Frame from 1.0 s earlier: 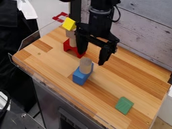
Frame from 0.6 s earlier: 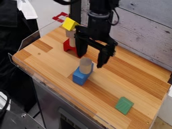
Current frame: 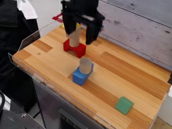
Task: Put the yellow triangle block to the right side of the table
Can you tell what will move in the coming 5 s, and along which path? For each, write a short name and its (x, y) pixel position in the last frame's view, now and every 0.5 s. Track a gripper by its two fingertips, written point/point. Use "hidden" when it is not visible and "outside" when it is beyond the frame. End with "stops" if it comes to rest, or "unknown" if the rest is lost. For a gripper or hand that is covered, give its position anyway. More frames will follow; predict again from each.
yellow triangle block: (71, 24) (71, 24) (71, 24) (71, 24) (71, 24) (71, 24) (70, 24) (72, 23) (87, 26) (104, 33) (130, 57)
black robot gripper: (70, 33)/(88, 43) (63, 18)/(81, 27) (57, 14)/(75, 22) (60, 15)/(76, 23) (62, 17)/(77, 23) (63, 21)/(78, 26) (65, 24)/(76, 29) (67, 24)/(79, 29) (82, 26)/(94, 32) (98, 32)/(111, 40) (125, 55)/(136, 64)

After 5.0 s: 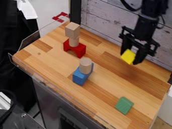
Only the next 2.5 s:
yellow triangle block: (130, 57) (143, 68) (140, 75) (139, 81) (138, 81) (137, 80)
black robot gripper: (125, 55)/(136, 64) (138, 66)/(150, 74) (135, 74)/(147, 81) (132, 77)/(147, 86) (118, 62)/(136, 72) (106, 47)/(125, 58)

